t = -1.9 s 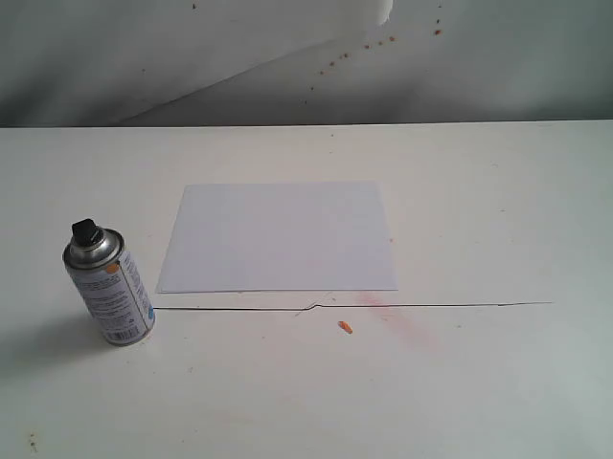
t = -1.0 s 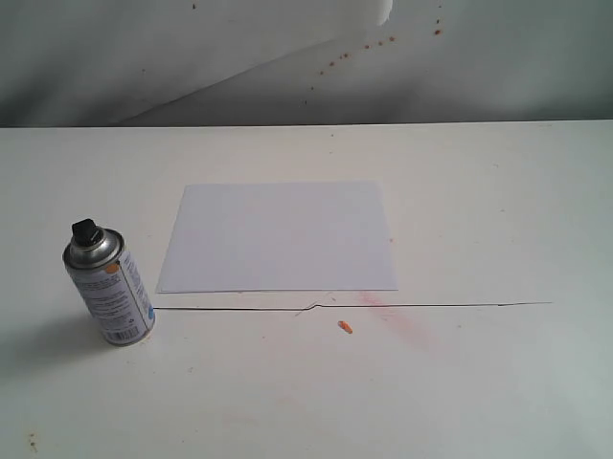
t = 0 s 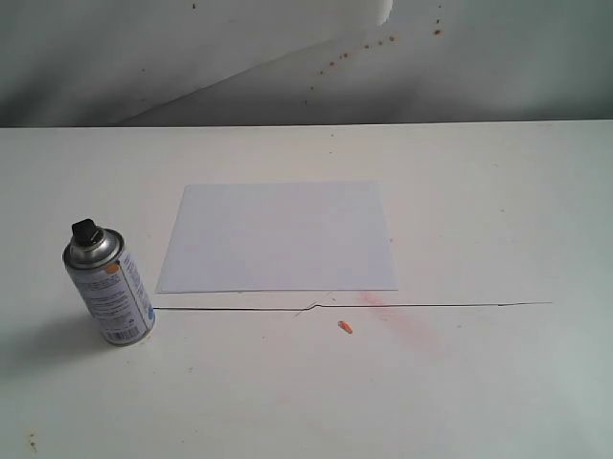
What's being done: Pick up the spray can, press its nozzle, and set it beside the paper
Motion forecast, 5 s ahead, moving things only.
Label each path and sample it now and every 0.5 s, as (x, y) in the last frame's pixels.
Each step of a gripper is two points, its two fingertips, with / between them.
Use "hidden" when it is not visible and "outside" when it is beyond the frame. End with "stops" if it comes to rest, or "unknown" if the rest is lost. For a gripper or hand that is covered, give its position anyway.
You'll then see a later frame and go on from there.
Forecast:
robot's left gripper: outside outside outside (30, 312)/(30, 312) (50, 340)/(93, 353) (23, 323)/(106, 334) (33, 317)/(114, 330) (46, 297)/(124, 310) (68, 292)/(141, 306) (87, 280)/(156, 300) (104, 279)/(170, 302)

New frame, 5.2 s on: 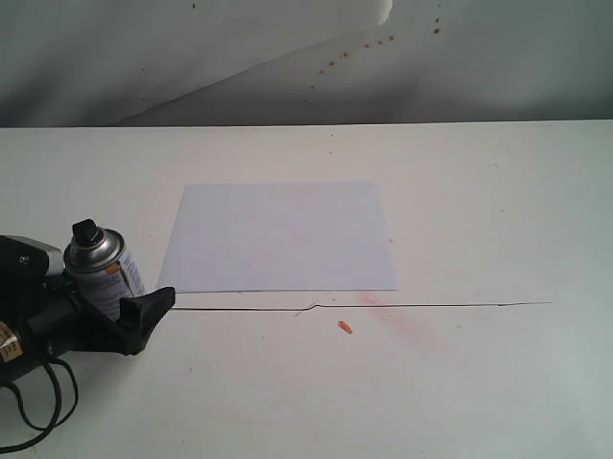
spray can with black nozzle: (111, 285) (112, 271) (85, 198) (143, 130) (169, 123) (178, 142) (172, 144) (197, 156) (220, 178) (213, 188) (208, 189)
robot's left gripper: (105, 273)/(171, 296) (118, 277)/(159, 291) (85, 202)/(132, 212) (146, 116)/(191, 138) (163, 128)/(209, 139) (197, 139)/(236, 159) (156, 133)/(191, 174) (196, 142)/(210, 192) (220, 173)/(228, 213) (209, 183)/(214, 221) (210, 185)/(215, 223)

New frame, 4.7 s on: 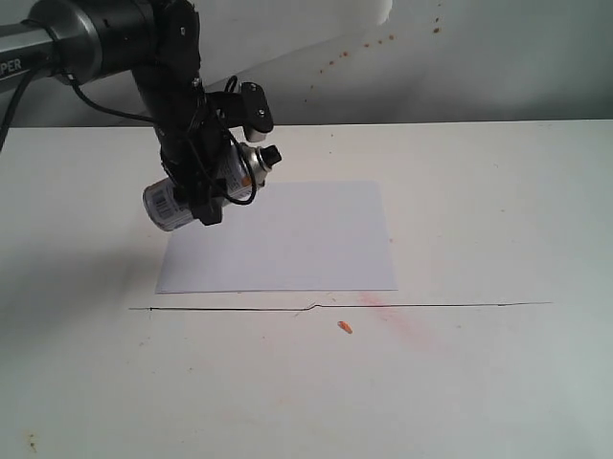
spray can with black nozzle: (209, 187) (207, 189) (209, 188) (211, 186) (211, 188) (212, 192) (214, 207) stops
robot's left gripper: (210, 184)/(215, 222) (208, 186)/(213, 224) (212, 183)/(213, 222) (212, 183)/(213, 222) (212, 183)/(213, 222) (214, 193)/(215, 231) (216, 206)/(216, 244) (214, 204)/(214, 241) stops
robot's right gripper: outside outside outside outside (454, 147)/(454, 147) (400, 135)/(400, 135) (327, 136)/(327, 136) (297, 168)/(297, 168) (278, 175)/(278, 175) (278, 190)/(278, 190) (275, 185)/(275, 185)

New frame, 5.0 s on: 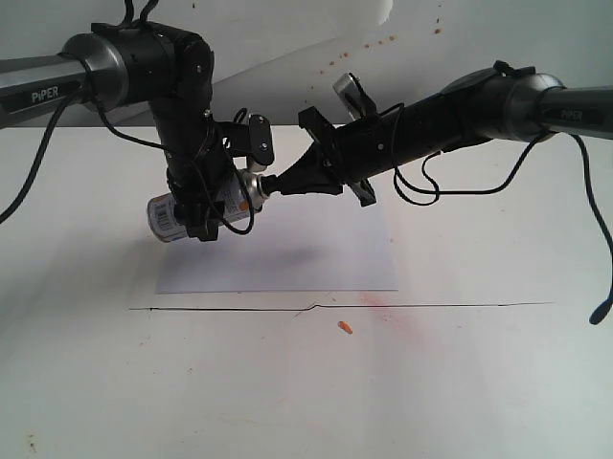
spray can with black nozzle: (210, 206) (210, 206) (207, 206) (210, 207) (210, 194) (225, 155) (229, 80) (228, 10) (220, 3) (191, 14) (173, 47)
robot's left gripper: (212, 202)/(212, 240) (212, 202)/(212, 240) (210, 203)/(209, 240) (211, 203)/(211, 240) (214, 196)/(217, 233) (226, 156)/(242, 183) (242, 99)/(266, 120) outside outside outside/(230, 0) outside
robot's right gripper: (275, 185)/(275, 185) (275, 185)/(275, 185) (270, 188)/(270, 188) (283, 187)/(283, 187) (415, 136)/(415, 136) outside outside stops

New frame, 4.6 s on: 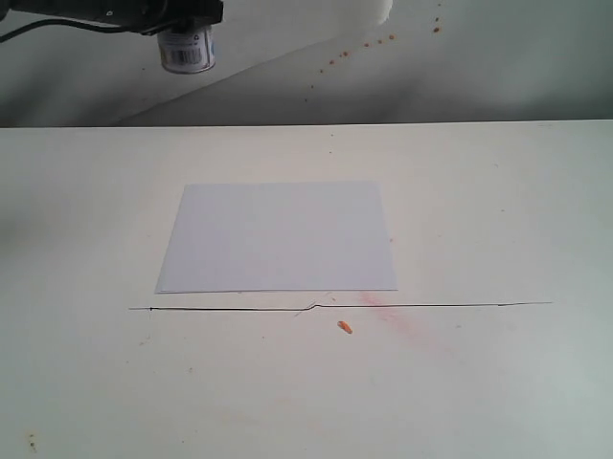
spray can with black nozzle: (184, 17) (170, 54) (156, 91) (143, 128) (143, 139) (143, 151) (136, 159) (129, 159) stops
robot's left gripper: (175, 2)/(219, 8) outside (125, 55)/(172, 59) (133, 130)/(176, 135) (117, 130)/(158, 134) (134, 155)/(172, 160) (129, 158)/(166, 163) (118, 162)/(170, 160) (79, 65)/(140, 63) outside outside

